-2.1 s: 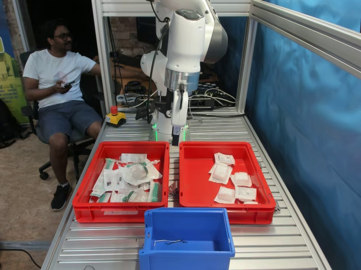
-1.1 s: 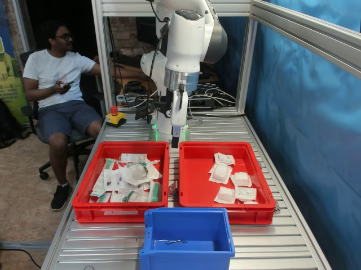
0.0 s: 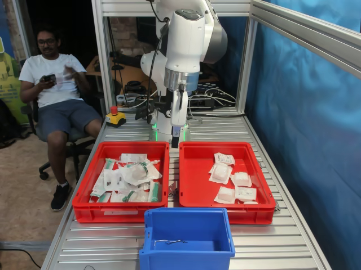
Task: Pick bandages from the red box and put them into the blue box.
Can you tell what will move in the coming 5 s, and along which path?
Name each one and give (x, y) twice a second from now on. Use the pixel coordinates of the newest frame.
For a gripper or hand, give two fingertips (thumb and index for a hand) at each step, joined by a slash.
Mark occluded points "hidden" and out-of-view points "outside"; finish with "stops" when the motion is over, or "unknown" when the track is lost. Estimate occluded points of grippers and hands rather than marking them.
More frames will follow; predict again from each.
hand on the left: (47, 79)/(54, 82) (47, 79)/(52, 83) (48, 80)/(54, 84) (48, 79)/(54, 84) (42, 88)/(45, 93) (32, 102)/(31, 106) (35, 101)/(29, 105) (34, 104)/(29, 108) (32, 109)/(28, 114) (32, 109)/(28, 115) (42, 93)/(43, 98)
hand on the right: (67, 69)/(64, 66) (54, 78)/(51, 83) (58, 79)/(52, 84) (58, 80)/(53, 85) (58, 81)/(52, 85) stops
gripper: (174, 130)/(174, 143) (174, 130)/(174, 143) (183, 135)/(184, 149) (198, 144)/(200, 158) (212, 164)/(216, 178) (218, 176)/(223, 191) (223, 181)/(230, 197) (226, 184)/(233, 200) (228, 184)/(235, 200) (229, 185)/(236, 199) (230, 188)/(235, 196)

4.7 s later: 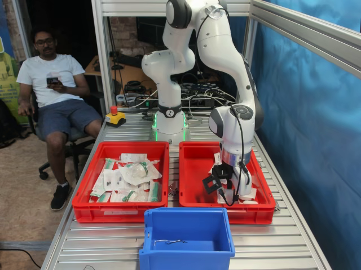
white bandage packet: (228, 196) (228, 196) (228, 196) (228, 196) (227, 196) (222, 187) (216, 174) (202, 163) (188, 151) (182, 165) (178, 187)
hand on the left: (32, 109)/(28, 115) (48, 82)/(54, 86) stops
gripper: (229, 186)/(236, 198) (231, 189)/(234, 195) (233, 191)/(234, 193) (233, 191)/(234, 193) (233, 192)/(233, 193) (223, 187)/(223, 189) (220, 168)/(221, 170) (211, 153)/(211, 154) (191, 142)/(191, 143) (184, 159)/(184, 160) (184, 187)/(183, 188)

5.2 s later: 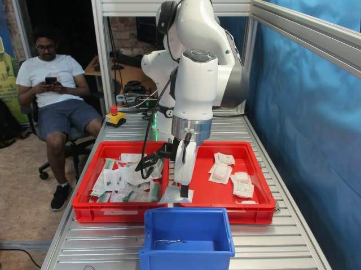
white bandage packet: (177, 195) (177, 194) (174, 194) (177, 232) (193, 248) (197, 249) stops
hand on the left: (46, 83)/(52, 86) (46, 83)/(52, 86) (46, 83)/(52, 86) (46, 83)/(52, 86) (46, 83)/(52, 87) (47, 83)/(53, 87) (49, 84)/(55, 88) (49, 85)/(55, 89) (49, 84)/(55, 88) (50, 85)/(56, 88) (54, 87)/(58, 90)
hand on the right: (55, 82)/(50, 87) (55, 82)/(50, 87) (55, 83)/(50, 87) (53, 82)/(50, 87) (53, 83)/(50, 87) (55, 82)/(52, 87) (58, 83)/(54, 89) (59, 85)/(54, 90) (58, 84)/(54, 89) (66, 80)/(62, 82) (87, 70)/(84, 67)
gripper: (184, 189)/(183, 191) (185, 188)/(185, 190) (182, 187)/(181, 189) (181, 187)/(180, 189) (182, 183)/(179, 193) (183, 180)/(178, 196) (183, 180)/(178, 196) (191, 170)/(187, 184) (215, 156)/(216, 167) (221, 156)/(225, 168) (185, 154)/(180, 167)

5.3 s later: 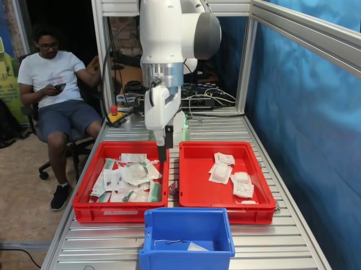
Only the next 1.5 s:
gripper: (167, 142)/(160, 153) (173, 126)/(169, 137) (174, 107)/(171, 116) (175, 98)/(172, 106)

